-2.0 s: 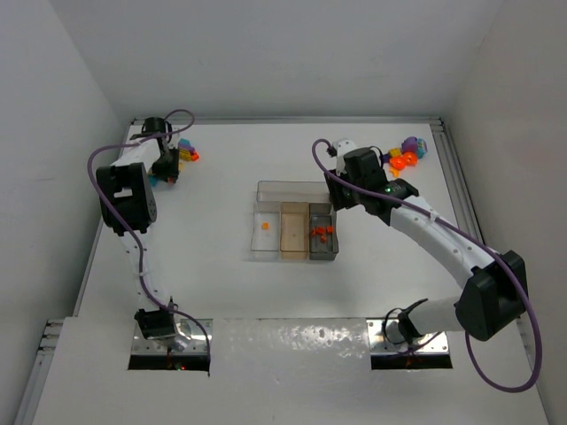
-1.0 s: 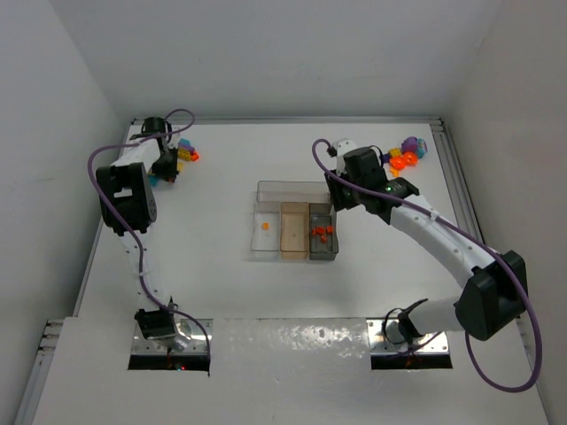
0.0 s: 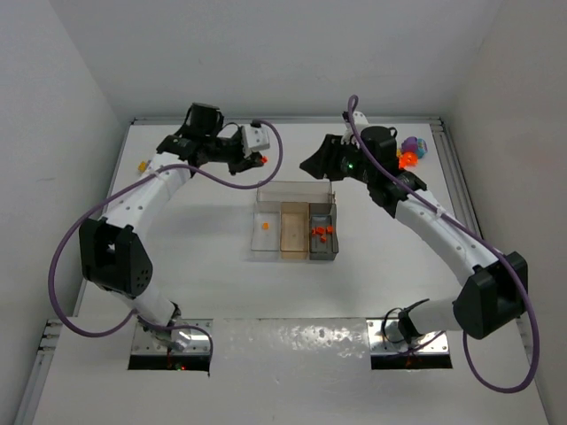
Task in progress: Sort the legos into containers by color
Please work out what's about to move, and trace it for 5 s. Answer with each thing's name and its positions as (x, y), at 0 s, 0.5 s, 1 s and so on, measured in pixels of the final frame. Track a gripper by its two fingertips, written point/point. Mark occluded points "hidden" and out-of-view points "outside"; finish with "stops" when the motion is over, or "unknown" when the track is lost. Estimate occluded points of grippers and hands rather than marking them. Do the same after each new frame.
small red-orange lego: (263, 159) (299, 188) (323, 209) (327, 219) stops
robot's left gripper: (263, 159)/(264, 164) (292, 185)/(292, 189) (324, 220)/(325, 224) (324, 204)/(326, 229) (263, 134)/(274, 142) (194, 149)/(211, 146) (187, 162)/(202, 157) (188, 159)/(201, 154) (191, 160)/(201, 156) (191, 161)/(199, 157) (188, 161)/(194, 157)
robot's right gripper: (302, 164)/(312, 164) (317, 167)/(330, 167) (375, 166)/(391, 169) (379, 174)/(396, 176) (371, 175)/(388, 177) (352, 174)/(368, 174) (349, 167)/(365, 167) (351, 166)/(367, 166) stops

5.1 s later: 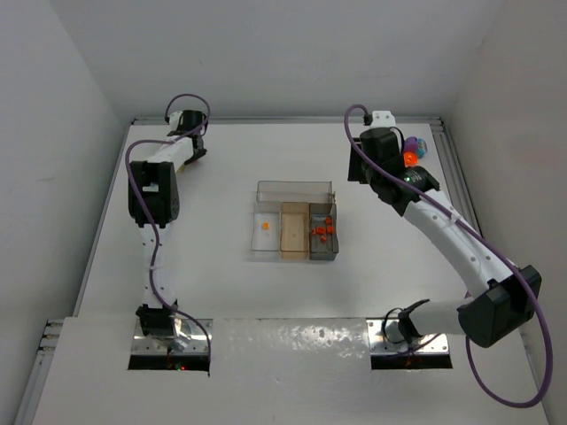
small red-orange lego: hidden (197, 159) (246, 143) (251, 163) (254, 175) (256, 174) hidden hidden hidden hidden hidden
robot's left gripper: (188, 160)/(194, 157) (194, 160)/(200, 157) (241, 143)/(246, 148) (253, 172)/(254, 180) (256, 169)/(257, 178) (258, 171)/(259, 179) (258, 168)/(259, 177) (258, 166)/(260, 175) (258, 164)/(259, 173) (258, 167)/(259, 175) (248, 179)/(250, 187)
robot's right gripper: (354, 166)/(370, 166) (346, 165)/(362, 163) (319, 157)/(333, 153) (293, 174)/(308, 171) (263, 178)/(276, 175) (254, 172)/(267, 171) (254, 171)/(264, 171) (251, 169)/(258, 169) (253, 169)/(258, 168) (261, 170)/(263, 170) (284, 175)/(287, 175)

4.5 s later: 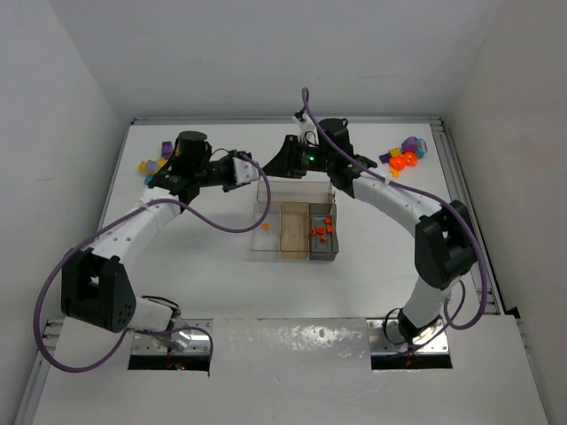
small red-orange lego: hidden hidden hidden (324, 232) (324, 232) (325, 235) (329, 243) stops
small red-orange lego: hidden hidden (251, 174) (251, 174) (294, 198) (325, 216) hidden (315, 226) stops
robot's left gripper: (256, 168)/(258, 176) (248, 179)/(250, 186) (251, 170)/(254, 177) (252, 169)/(255, 176) (302, 187)/(304, 195) (331, 218)/(332, 227) (330, 209)/(332, 229) (241, 124)/(248, 127) (147, 183)/(168, 181) (166, 165)/(175, 164) (157, 149)/(173, 149)
robot's right gripper: (262, 171)/(265, 171) (287, 177)/(290, 177) (326, 218)/(330, 217) (319, 219)/(336, 213) (368, 186)/(384, 188) (375, 193)/(391, 195) (374, 191)/(391, 194) (366, 179)/(382, 183) (367, 154)/(384, 160) (369, 157)/(384, 164) (366, 163)/(382, 170)

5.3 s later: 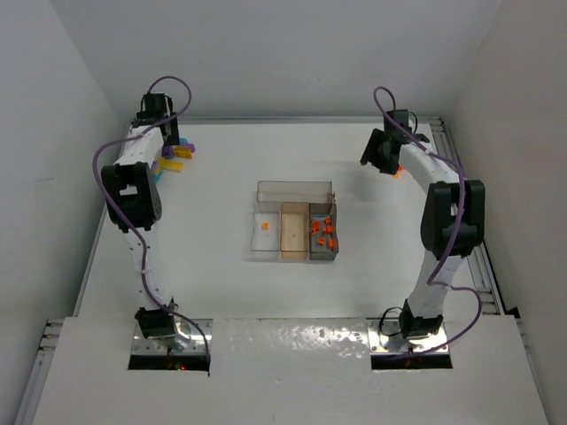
purple rounded lego: (167, 150) (167, 151) hidden hidden hidden (233, 122) (251, 149) (252, 154) stops
teal square lego: hidden hidden hidden hidden hidden (236, 131) (253, 159) (254, 163) stops
robot's left gripper: (150, 143)/(170, 143) (156, 147)/(170, 146) (158, 149)/(170, 148) (161, 154)/(169, 153) (172, 131)/(181, 131) (245, 134)/(248, 140) (251, 153)/(252, 160) stops
robot's right gripper: (364, 164)/(380, 170) (365, 171)/(381, 177) (366, 169)/(383, 175) (367, 170)/(383, 175) (329, 162)/(346, 159) (271, 150)/(280, 139) (259, 161)/(266, 149) (257, 168)/(262, 157) (254, 165)/(257, 159) stops

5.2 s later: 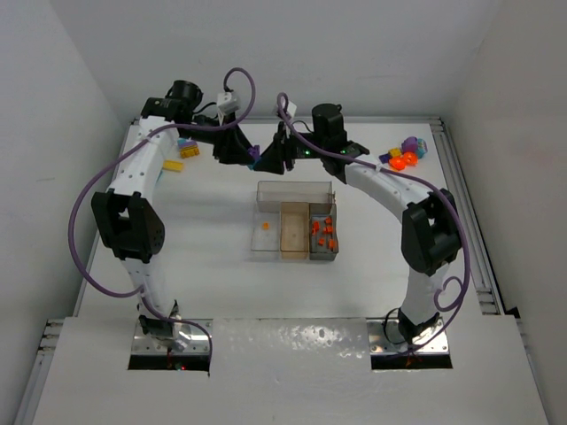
purple rounded lego: (252, 155) (252, 157) (249, 148) (238, 136) (235, 141) (251, 156) (276, 179) (281, 195) stops
teal square lego: (254, 164) (256, 165) (265, 174) (281, 200) (291, 216) hidden (292, 228) stops
robot's left gripper: (255, 151)/(256, 161) (257, 152)/(258, 158) (252, 137)/(253, 142) (243, 133)/(246, 138) (238, 137)/(242, 141) (248, 146)/(253, 150) (290, 181)/(291, 188) (285, 181)/(287, 193) (287, 148)/(294, 162) (201, 114)/(222, 119) (183, 133)/(204, 136)
robot's right gripper: (254, 166)/(257, 160) (256, 168)/(259, 162) (269, 183)/(272, 177) (285, 195)/(289, 189) (294, 219)/(298, 213) (290, 224)/(300, 211) (332, 170)/(351, 164) (340, 180)/(361, 175) (360, 172)/(360, 172) (385, 165)/(397, 169) (389, 175)/(402, 177)

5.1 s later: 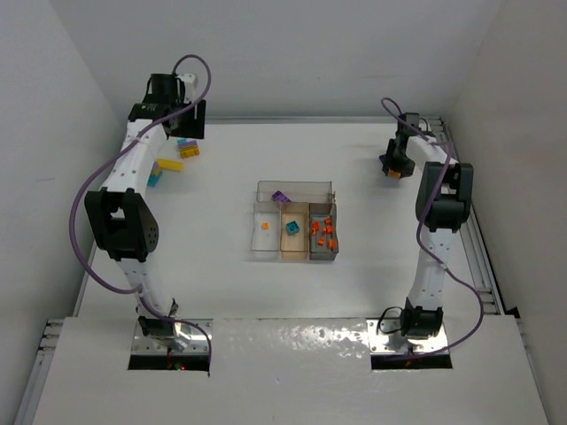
light orange curved lego: (394, 172) (395, 176) (366, 166) (330, 184) (300, 219) (273, 251) stops
long yellow lego: (170, 165) (170, 165) (170, 165) (170, 165) (170, 165) (170, 165) (170, 165) (170, 165) (170, 165) (168, 172) (167, 180)
robot's left gripper: (181, 131)/(203, 134) (179, 125)/(201, 127) (178, 125)/(200, 127) (172, 140)/(194, 142) (158, 137)/(185, 139) (155, 140)/(183, 142) (172, 152)/(190, 155) (159, 140)/(174, 154) (167, 158)/(181, 169) (170, 167)/(178, 175) (176, 176)/(178, 178)
robot's right gripper: (389, 175)/(400, 177) (395, 174)/(396, 174) (385, 172)/(386, 172) (279, 197)/(279, 197) (265, 235)/(269, 230) (260, 224)/(269, 214) (271, 200)/(284, 189) (273, 205)/(285, 192) (275, 210)/(287, 197) stops

